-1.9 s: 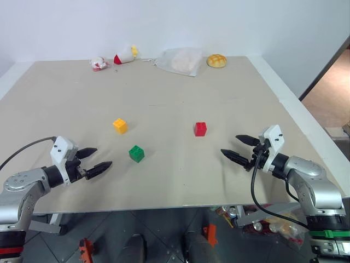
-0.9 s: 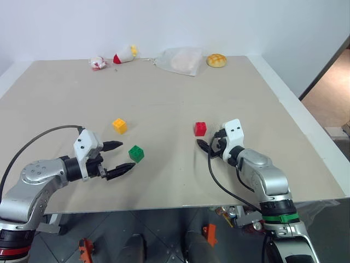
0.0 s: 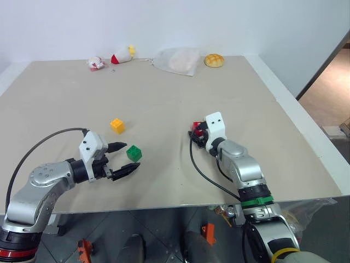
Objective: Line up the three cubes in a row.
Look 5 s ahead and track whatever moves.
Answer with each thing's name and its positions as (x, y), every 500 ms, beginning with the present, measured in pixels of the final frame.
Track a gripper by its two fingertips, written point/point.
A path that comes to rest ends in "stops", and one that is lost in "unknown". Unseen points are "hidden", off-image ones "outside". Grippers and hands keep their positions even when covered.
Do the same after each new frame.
red cube: (198, 129) (199, 126) (197, 147) (194, 154) stops
green cube: (134, 154) (135, 153) (133, 154) (133, 154) (135, 152) (135, 152) (133, 153) (132, 153) (156, 148) (165, 151) (167, 153)
left gripper: (141, 163)/(127, 144) (140, 161)/(127, 142) (139, 161)/(126, 142) (134, 168)/(122, 148) (126, 169)/(113, 151) (134, 165)/(120, 149) (145, 161)/(133, 146) (143, 157)/(134, 149) (165, 154)/(159, 144) (173, 158)/(168, 148) (175, 166)/(172, 150)
right gripper: (188, 131)/(203, 124) (193, 130)/(203, 125) (192, 154)/(196, 145) (190, 162)/(192, 151) (199, 163)/(198, 144) (196, 157)/(195, 133) (189, 150)/(190, 123) (189, 150)/(192, 123) (205, 166)/(207, 141) (210, 169)/(214, 145) (210, 168)/(214, 143)

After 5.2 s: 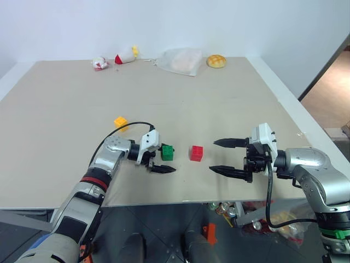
red cube: (196, 153) (193, 152) (192, 153) (192, 153) (191, 153) (191, 153) (190, 153) (190, 153) (190, 153) (189, 152) (187, 150)
green cube: (167, 153) (164, 153) (163, 153) (163, 153) (162, 153) (161, 153) (161, 153) (161, 153) (161, 153) (160, 153) (159, 151)
yellow cube: (121, 124) (117, 124) (116, 124) (115, 126) (117, 133) (120, 139) (121, 148) (125, 151) (129, 153) (130, 155) (128, 152)
left gripper: (176, 170)/(174, 150) (154, 160)/(147, 145) (129, 151)/(116, 140) (117, 140)/(102, 132) (122, 143)/(111, 135) (128, 146)/(119, 139) (131, 153)/(125, 146) (135, 156)/(130, 148) (139, 159)/(136, 151) (140, 163)/(136, 150) (126, 162)/(120, 146)
right gripper: (209, 167)/(213, 142) (201, 162)/(205, 138) (191, 156)/(196, 132) (185, 152)/(191, 128) (186, 152)/(192, 127) (187, 152)/(194, 127) (189, 152)/(195, 128) (191, 156)/(197, 131) (193, 160)/(199, 134) (195, 161)/(200, 136) (195, 162)/(200, 136)

